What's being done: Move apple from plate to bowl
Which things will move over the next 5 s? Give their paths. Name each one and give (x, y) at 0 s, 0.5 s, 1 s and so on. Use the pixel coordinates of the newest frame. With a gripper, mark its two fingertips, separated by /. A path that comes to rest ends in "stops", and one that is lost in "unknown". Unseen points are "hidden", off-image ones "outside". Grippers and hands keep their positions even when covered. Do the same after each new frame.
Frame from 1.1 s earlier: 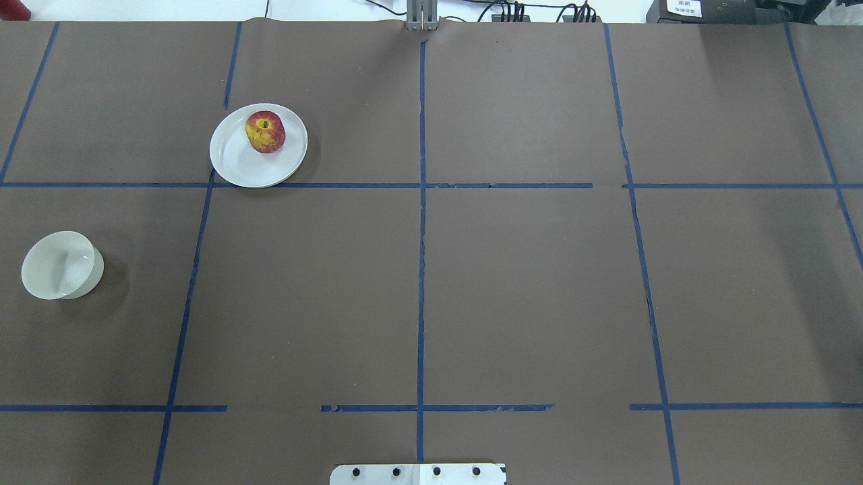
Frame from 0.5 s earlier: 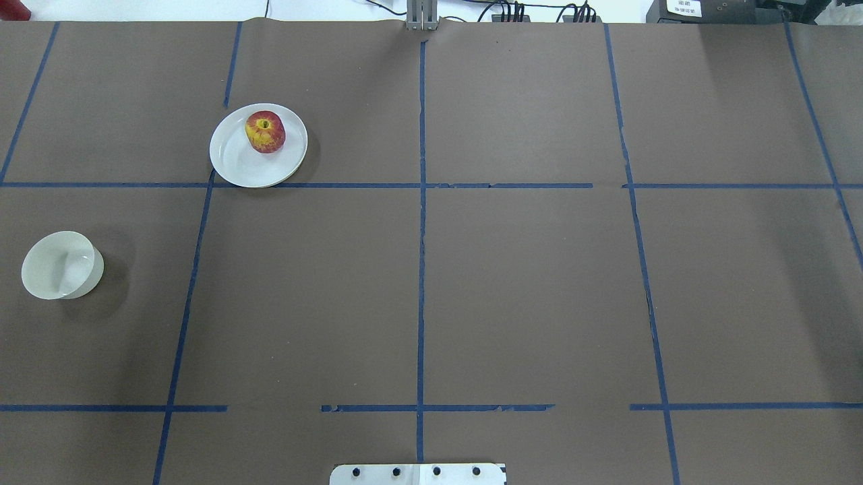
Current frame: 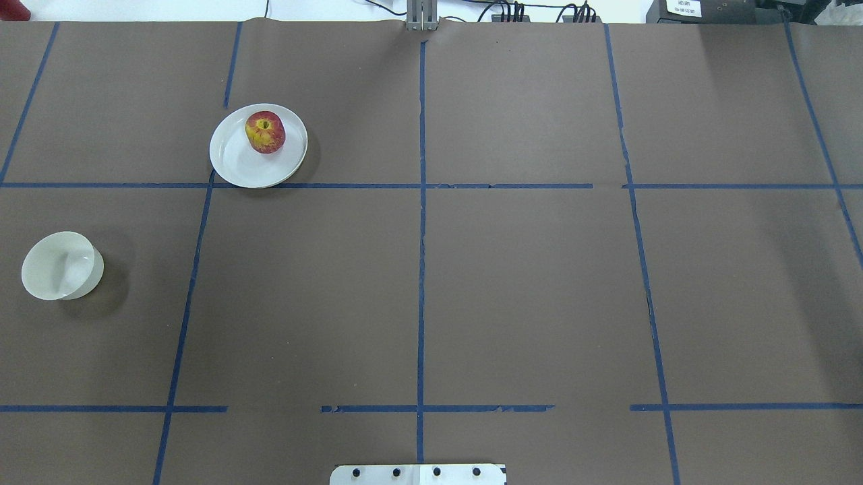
red and yellow apple: (266, 132) (266, 132) (266, 132) (266, 132) (266, 132) (266, 132) (268, 132) (255, 114) (182, 130) (76, 196) (36, 232)
robot's left gripper: outside (72, 114)/(131, 114) (169, 109)/(222, 101) (223, 118)/(272, 109) (240, 134)/(285, 126) (245, 140)/(289, 132) (249, 144)/(293, 136) (238, 118)/(273, 112) (166, 127)/(205, 123) (56, 208)/(96, 205) (12, 249)/(53, 244)

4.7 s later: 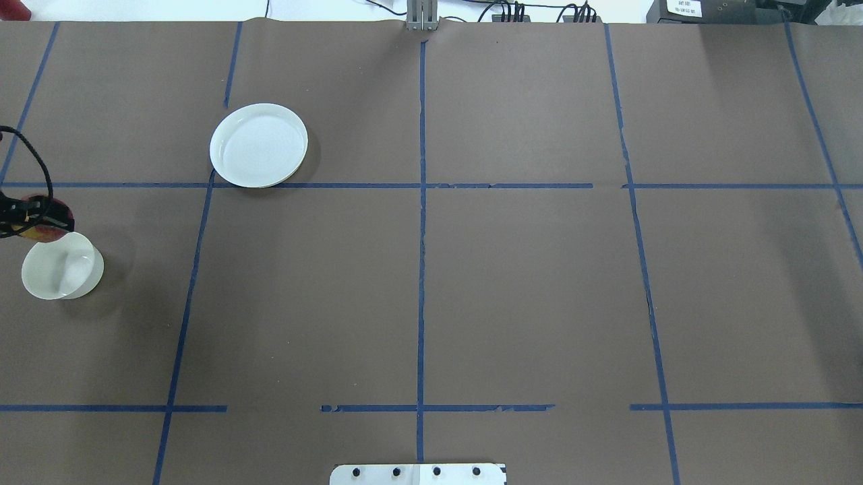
red and yellow apple: (43, 222) (32, 237) (33, 252) (52, 261) (62, 264) stops
robot's left gripper: (32, 227)/(73, 224) (12, 253)/(52, 248) (22, 261)/(62, 257) (32, 268)/(73, 265) (27, 270)/(79, 265) (15, 236)/(70, 235) outside outside outside stops

